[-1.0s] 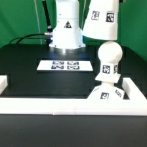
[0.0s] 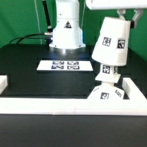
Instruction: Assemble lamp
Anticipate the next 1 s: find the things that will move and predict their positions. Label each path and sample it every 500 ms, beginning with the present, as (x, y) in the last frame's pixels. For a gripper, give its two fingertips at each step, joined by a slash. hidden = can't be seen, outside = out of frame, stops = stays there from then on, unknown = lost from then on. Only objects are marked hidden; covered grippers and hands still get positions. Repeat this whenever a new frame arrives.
white lamp shade: (112, 42) (114, 56) (113, 60)
white lamp base: (107, 90) (110, 92) (111, 92)
gripper: (128, 29)/(129, 29) (129, 41)/(131, 41) (128, 42)/(130, 42)

